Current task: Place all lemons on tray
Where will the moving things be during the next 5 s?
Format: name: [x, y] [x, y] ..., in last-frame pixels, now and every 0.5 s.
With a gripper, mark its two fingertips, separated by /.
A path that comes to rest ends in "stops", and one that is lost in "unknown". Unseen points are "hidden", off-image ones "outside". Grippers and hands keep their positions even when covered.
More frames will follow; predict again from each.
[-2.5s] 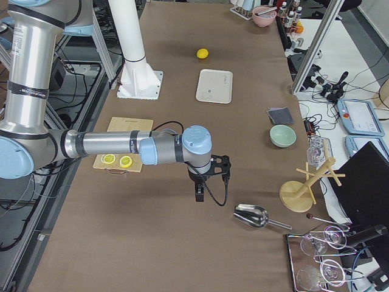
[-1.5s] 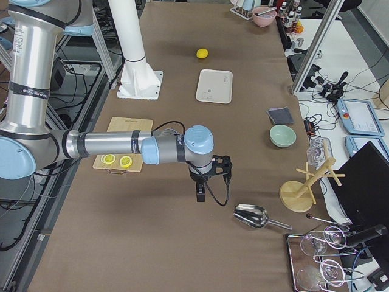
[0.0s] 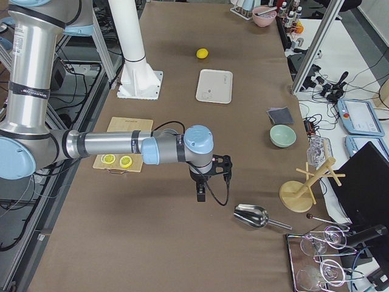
robot's left gripper: outside outside outside outside/[216, 1] outside/[218, 2] [223, 0]/[221, 4] outside/[222, 3] outside/[223, 3] outside/[225, 2] stops
robot's right gripper: [202, 177]/[202, 198] [204, 174]/[204, 194] [210, 166]/[212, 186] [211, 163]/[213, 184] [209, 153]/[211, 174] [211, 146]/[214, 166] [217, 139]/[217, 156] [212, 142]/[211, 157] [210, 148]/[209, 162] [207, 149]/[206, 163] [206, 151]/[205, 161]

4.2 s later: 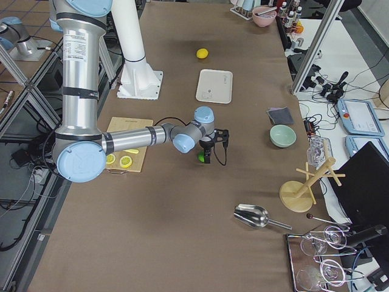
green lemon: [204, 156] [205, 154] [206, 151] [212, 136] [220, 119] [223, 106] [223, 97] [223, 89] [222, 86] [220, 85] [217, 85]
robot's left gripper: outside/[226, 2] outside/[226, 2] outside/[227, 2] [230, 3]/[229, 6] [227, 16]/[228, 18] [217, 24]/[221, 28] [208, 37]/[213, 41] [203, 44]/[208, 49] [198, 49]/[202, 55] stops
robot's right gripper: [209, 148]/[208, 163] [206, 149]/[205, 163] [207, 149]/[206, 158] [212, 134]/[212, 142] [223, 114]/[222, 122] [225, 102]/[224, 110] [223, 90]/[222, 98] [225, 86]/[224, 93] [224, 83]/[223, 91] [221, 83]/[221, 90] [218, 83]/[218, 90]

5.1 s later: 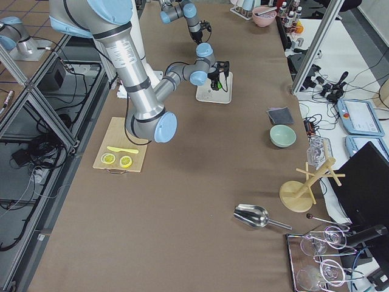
green lemon: [216, 85] [216, 89] [216, 92] stops
yellow lemon: hidden hidden [212, 50] hidden hidden hidden hidden hidden [212, 77] stops
robot's left gripper: [199, 51]/[202, 55] [205, 49]/[208, 53] [208, 55]/[211, 59] [207, 66]/[209, 70] [207, 74]/[209, 78] [218, 61]/[220, 67] [234, 31]/[234, 38] [236, 15]/[234, 22] [236, 8]/[234, 16] outside/[232, 5] outside
robot's right gripper: [218, 83]/[217, 90] [217, 87]/[216, 93] [218, 87]/[217, 96] [226, 79]/[224, 91] [236, 81]/[234, 94] [240, 88]/[239, 101] [235, 108]/[236, 122] [233, 124]/[236, 139] [228, 148]/[232, 164] [218, 167]/[224, 186] [204, 185]/[208, 206]

